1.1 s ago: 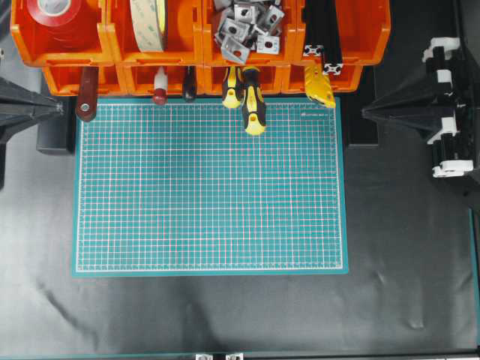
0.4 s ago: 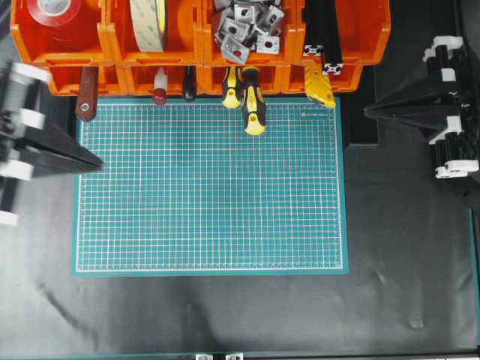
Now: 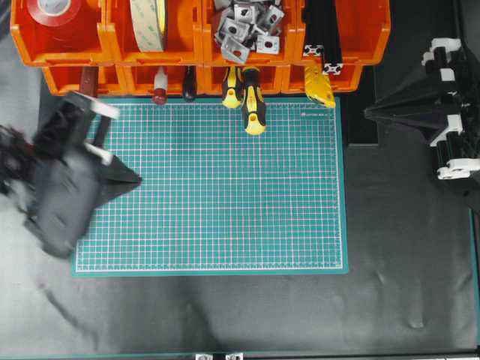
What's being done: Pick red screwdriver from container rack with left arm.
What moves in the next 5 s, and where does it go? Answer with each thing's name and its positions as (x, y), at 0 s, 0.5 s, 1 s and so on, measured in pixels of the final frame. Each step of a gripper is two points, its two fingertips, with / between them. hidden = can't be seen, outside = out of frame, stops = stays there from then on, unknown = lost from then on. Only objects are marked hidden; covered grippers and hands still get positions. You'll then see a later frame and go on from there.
red and white screwdriver: (161, 60) (161, 60) (161, 60) (161, 60) (161, 60) (161, 60) (162, 62) (163, 87) (159, 137) (153, 220) (194, 216)
robot's left gripper: (142, 175)/(140, 181) (161, 127)/(161, 132) (158, 121)/(158, 126) (158, 93)/(157, 121) (167, 72)/(164, 124) (166, 70)/(164, 121) (165, 82)/(164, 106) (164, 113)/(162, 131) (139, 165)/(138, 184) (127, 266)/(123, 279) (179, 245)/(171, 257)
robot's right gripper: (372, 118)/(371, 109) (373, 124)/(372, 115) (373, 132)/(372, 123) (372, 137)/(371, 128) (373, 137)/(372, 128) (373, 138)/(372, 129) (373, 138)/(372, 129) (374, 137)/(373, 128) (378, 135)/(377, 127) (395, 128)/(393, 120) (415, 120)/(413, 111)

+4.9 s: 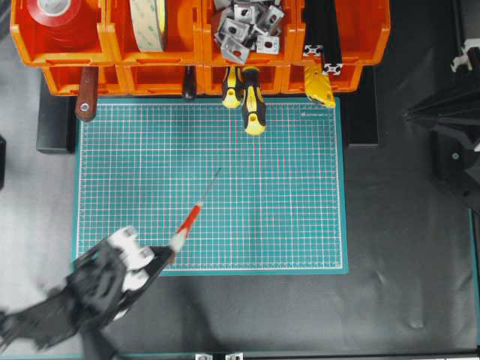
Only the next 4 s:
red and white screwdriver: (191, 218) (211, 195) (211, 189) (209, 188) (201, 192) (185, 177) stops
robot's left gripper: (174, 251)/(166, 263) (199, 220)/(191, 233) (201, 211)/(194, 224) (201, 210)/(192, 224) (207, 198)/(189, 237) (188, 184)/(180, 234) (108, 141)/(105, 209) (42, 96)/(38, 170) (27, 82)/(24, 156)

